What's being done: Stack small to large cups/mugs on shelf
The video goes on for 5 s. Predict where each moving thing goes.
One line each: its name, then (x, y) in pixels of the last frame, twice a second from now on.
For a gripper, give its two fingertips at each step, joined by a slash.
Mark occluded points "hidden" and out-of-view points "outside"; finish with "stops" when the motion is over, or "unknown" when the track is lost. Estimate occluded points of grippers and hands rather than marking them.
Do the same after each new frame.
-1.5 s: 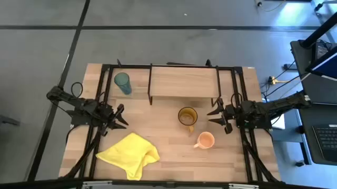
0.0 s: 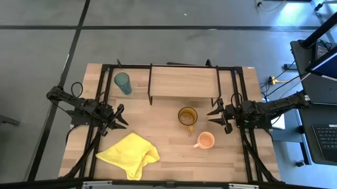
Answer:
robot's right gripper: (208, 120)/(207, 115) (208, 120)/(207, 115) (209, 108)/(208, 106) (218, 96)/(216, 94) (222, 95)/(219, 92) (213, 109)/(215, 105) (215, 135)/(218, 132) (208, 139)/(212, 136) (207, 136)/(211, 133) (213, 130)/(217, 127) (215, 140)/(221, 139)

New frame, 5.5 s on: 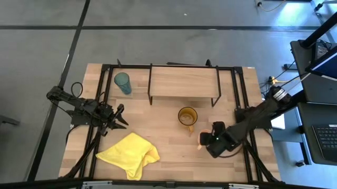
small pink mug: (205, 138) (206, 134) (207, 131) (207, 120) (213, 85) (206, 80) stops
robot's right gripper: (209, 139)/(215, 139) (208, 137)/(212, 137) (211, 136)/(212, 136) (212, 115)/(213, 115) (219, 81)/(219, 81) (210, 75)/(211, 75) (211, 76)/(212, 76) (210, 76)/(212, 74) (209, 69)/(213, 66) (203, 82)/(207, 78) (202, 113)/(207, 109)

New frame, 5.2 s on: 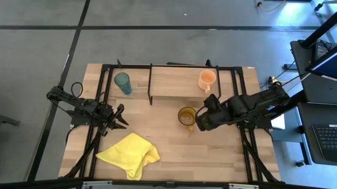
amber glass mug: (187, 118) (187, 118) (187, 118) (187, 118) (187, 118) (186, 119) (184, 116) (181, 103) (179, 88) (182, 82) (180, 80)
robot's right gripper: (204, 118)/(209, 115) (199, 130)/(204, 128) (195, 115)/(201, 115) (195, 119)/(201, 120) (193, 119)/(197, 121) (193, 119)/(194, 119) (188, 116)/(189, 116) (189, 99)/(190, 99) (189, 85)/(190, 85) (192, 82)/(192, 82) (187, 80)/(188, 81)

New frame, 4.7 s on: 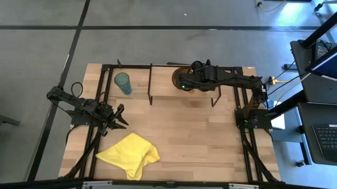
robot's right gripper: (191, 79)/(192, 79) (186, 82)/(187, 83) (189, 87)/(190, 87) (190, 83)/(191, 83) (190, 82)/(192, 83) (190, 81)/(192, 82) (190, 81)/(192, 82) (190, 82)/(192, 83) (189, 82)/(193, 83) (190, 81)/(194, 83) (183, 86)/(188, 87)

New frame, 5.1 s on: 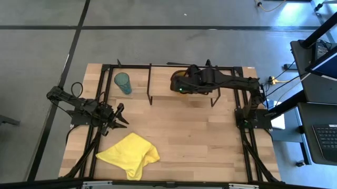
robot's right gripper: (182, 86)/(187, 87) (170, 86)/(174, 87) (163, 87)/(163, 87) (155, 92)/(155, 92) (161, 106)/(161, 106) (166, 111)/(166, 111) (168, 100)/(168, 100) (168, 93)/(168, 93) (163, 93)/(163, 93) (160, 95)/(160, 95) (173, 99)/(174, 99)

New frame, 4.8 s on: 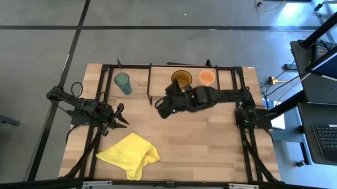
robot's right gripper: (167, 98)/(167, 98) (176, 96)/(176, 95) (178, 93)/(179, 92) (179, 89)/(179, 89) (179, 90)/(179, 89) (175, 90)/(177, 88) (183, 76)/(185, 73) (184, 70)/(186, 66) (182, 70)/(183, 67) (186, 72)/(187, 68) (182, 73)/(183, 69)

